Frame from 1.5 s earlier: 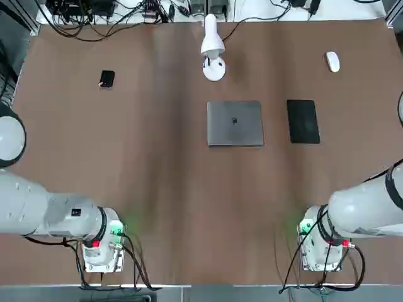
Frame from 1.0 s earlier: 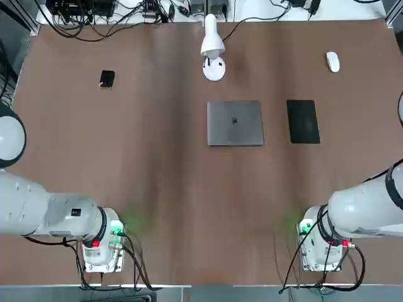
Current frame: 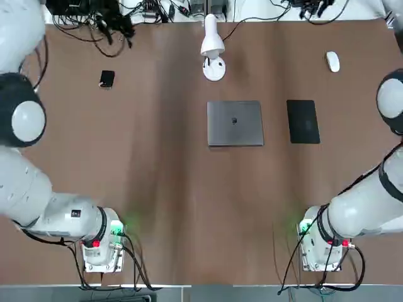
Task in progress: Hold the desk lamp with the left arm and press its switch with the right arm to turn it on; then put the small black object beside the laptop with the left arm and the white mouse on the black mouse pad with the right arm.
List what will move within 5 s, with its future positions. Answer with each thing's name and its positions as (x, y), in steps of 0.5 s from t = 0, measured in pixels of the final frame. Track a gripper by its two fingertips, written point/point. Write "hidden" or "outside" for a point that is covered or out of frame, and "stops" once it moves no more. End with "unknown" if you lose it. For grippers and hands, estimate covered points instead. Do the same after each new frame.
left gripper: (111, 44)/(131, 47) (145, 54)/(159, 54) (178, 65)/(186, 60) (206, 72)/(209, 65) (208, 68)/(211, 62) (210, 65)/(213, 60) (210, 65)/(213, 60) (210, 66)/(213, 60) (211, 66)/(213, 61) stops
right gripper: (301, 18)/(319, 17) (276, 33)/(288, 31) (251, 48)/(257, 46) (229, 61)/(232, 58) (222, 63)/(224, 61) (217, 65)/(219, 63) (219, 61)/(222, 59) (220, 61)/(222, 59) (220, 62)/(222, 60) stops

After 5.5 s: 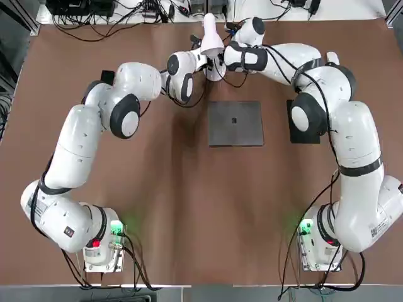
left gripper: (210, 69)/(213, 64) (210, 69)/(213, 64) (210, 69)/(212, 64) (210, 69)/(212, 64) (210, 69)/(212, 64) (208, 72)/(212, 66) (205, 77)/(210, 70) (179, 62)/(191, 61) (145, 55)/(161, 54) (123, 60)/(139, 58) (108, 72)/(123, 70)
right gripper: (219, 65)/(221, 63) (218, 65)/(220, 63) (217, 65)/(219, 64) (220, 63)/(222, 61) (237, 50)/(240, 48) (266, 44)/(270, 42) (304, 40)/(317, 35) (329, 52)/(344, 49) (330, 62)/(345, 59) (327, 64)/(342, 61) (326, 63)/(341, 60)

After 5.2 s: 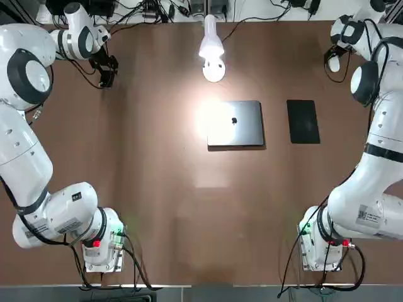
small black box: (107, 79) (107, 79) (106, 79) (108, 79) (118, 79) (128, 79) (159, 92) (178, 105) (186, 115) (189, 120) (189, 121)
white computer mouse: (333, 62) (333, 62) (328, 61) (317, 66) (313, 89) (309, 113) (307, 114) (305, 117) stops
left gripper: (103, 76)/(117, 74) (101, 77)/(114, 75) (101, 78)/(113, 77) (103, 79)/(116, 77) (113, 79)/(126, 77) (123, 79)/(136, 77) (152, 91)/(167, 90) (171, 104)/(186, 102) (179, 113)/(194, 112) (181, 119)/(197, 117) (176, 113)/(194, 112)
right gripper: (326, 63)/(340, 59) (326, 63)/(339, 59) (322, 62)/(335, 58) (310, 66)/(323, 63) (307, 88)/(320, 86) (303, 111)/(316, 109) (301, 112)/(314, 110) (298, 111)/(315, 111) (300, 86)/(316, 88) (324, 38)/(342, 40) outside

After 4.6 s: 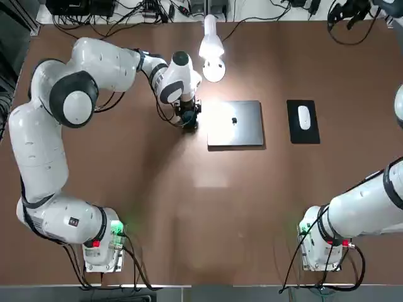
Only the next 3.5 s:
left gripper: (181, 120)/(198, 118) (175, 112)/(192, 110) (150, 87)/(168, 85) (122, 59)/(140, 57) (95, 37)/(115, 37) (72, 30)/(93, 30) (75, 24)/(93, 24) (77, 22)/(94, 22)

